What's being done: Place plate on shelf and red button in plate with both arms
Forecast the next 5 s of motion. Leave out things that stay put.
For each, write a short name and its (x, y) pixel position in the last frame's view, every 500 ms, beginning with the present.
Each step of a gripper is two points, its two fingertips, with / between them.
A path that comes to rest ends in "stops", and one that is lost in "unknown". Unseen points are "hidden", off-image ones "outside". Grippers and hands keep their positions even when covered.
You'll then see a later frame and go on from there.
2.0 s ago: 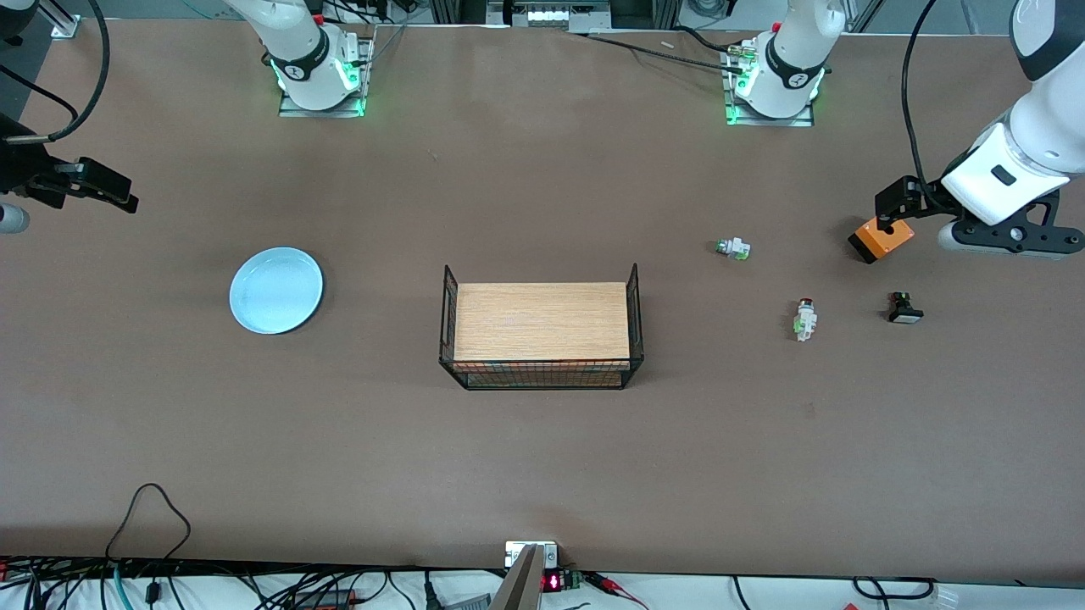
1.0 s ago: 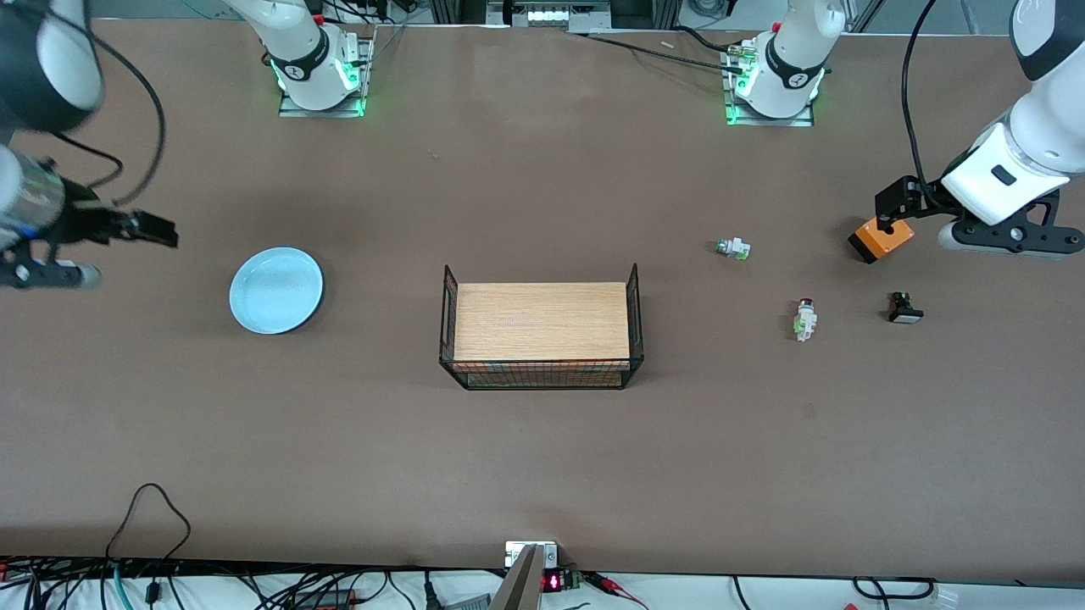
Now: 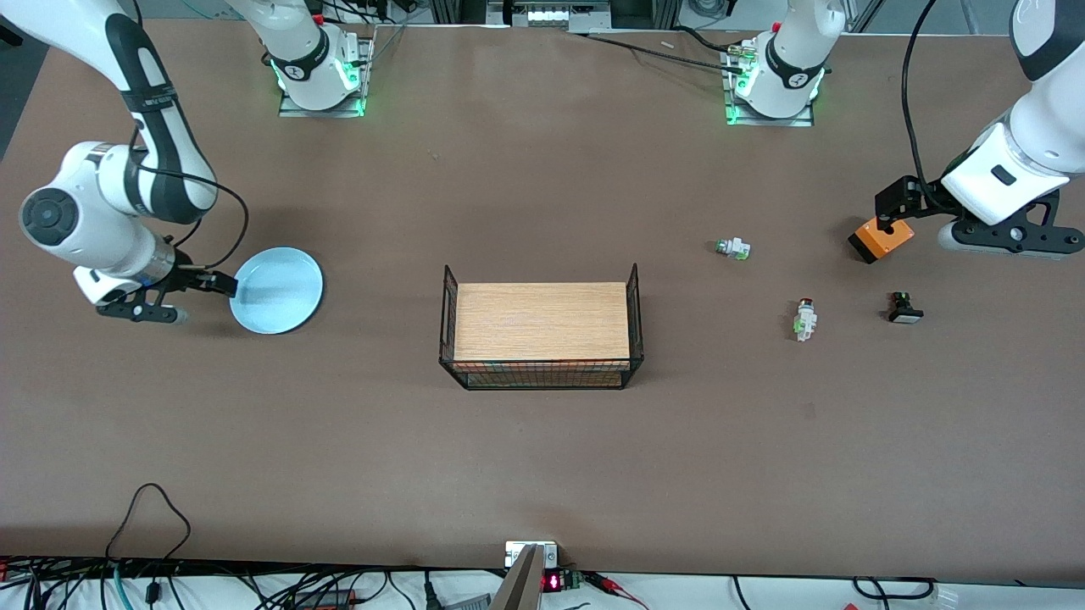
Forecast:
light blue plate: (276, 290) (276, 290) (275, 290) (266, 284) (253, 274) (272, 268) (361, 270) (449, 272) (512, 287) (523, 301) (531, 306)
robot's right gripper: (185, 286)/(230, 292) (208, 284)/(246, 287) (226, 286)/(238, 287) (231, 284)/(232, 284) (200, 276)/(202, 276) (189, 258)/(190, 258) (278, 224)/(280, 225) (406, 217)/(408, 218) (474, 247)/(475, 248) (484, 261)/(485, 262) (494, 268)/(495, 269)

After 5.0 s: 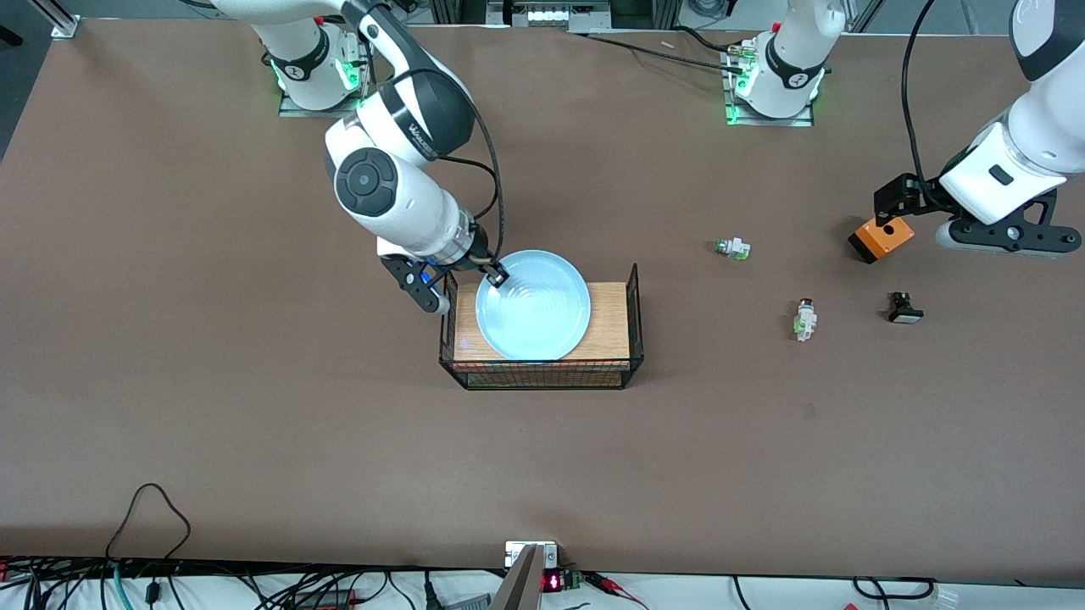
red button with white-green body: (805, 319) (805, 319) (805, 319) (805, 319) (805, 319) (805, 319) (805, 319) (794, 314) (782, 309) (773, 305) hidden
robot's left gripper: (880, 221)/(947, 227) (880, 220)/(947, 227) (881, 220)/(948, 227) (877, 217)/(943, 223) (839, 255)/(894, 260) (806, 305)/(854, 310) (787, 315)/(830, 320) (794, 320)/(811, 322) (802, 313)/(819, 316) (734, 290)/(753, 297) (549, 272)/(567, 280)
robot's right gripper: (495, 269)/(496, 270) (482, 277)/(496, 290) (434, 243)/(475, 275) (293, 260)/(348, 277) (149, 287)/(211, 292) (61, 251)/(129, 256) (77, 227)/(143, 232) (67, 207)/(135, 211) (71, 203)/(139, 207) (68, 193)/(136, 196) (68, 189)/(136, 192)

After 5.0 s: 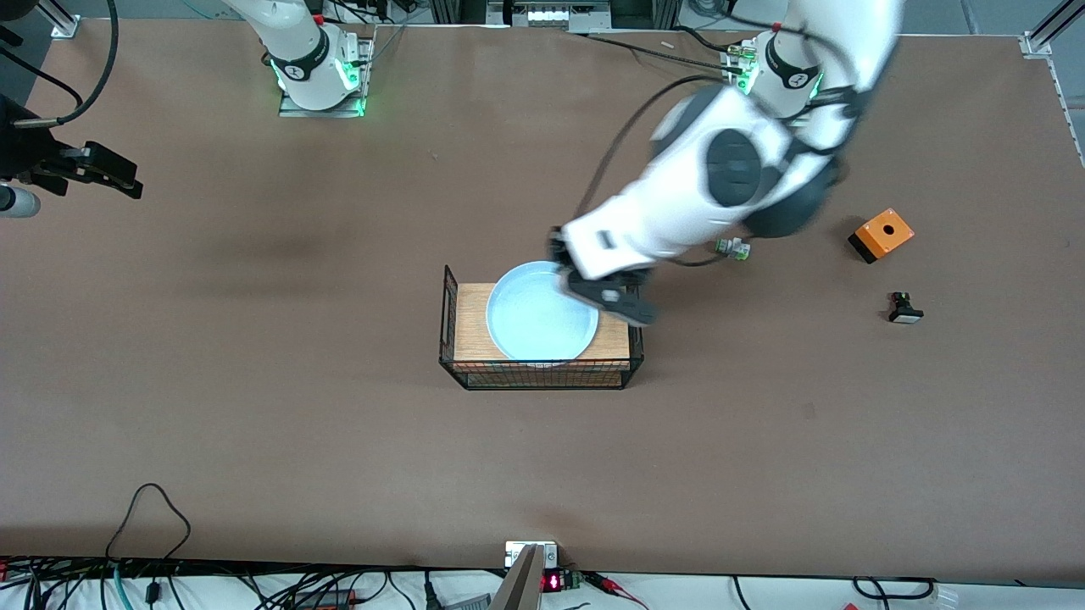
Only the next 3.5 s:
robot's left gripper: (557, 271)/(576, 279) (543, 309)/(560, 318) (540, 291)/(586, 313) (699, 249)/(759, 261) (856, 275)/(922, 274) (895, 246)/(962, 248) (890, 224)/(952, 227) (890, 224)/(953, 226)

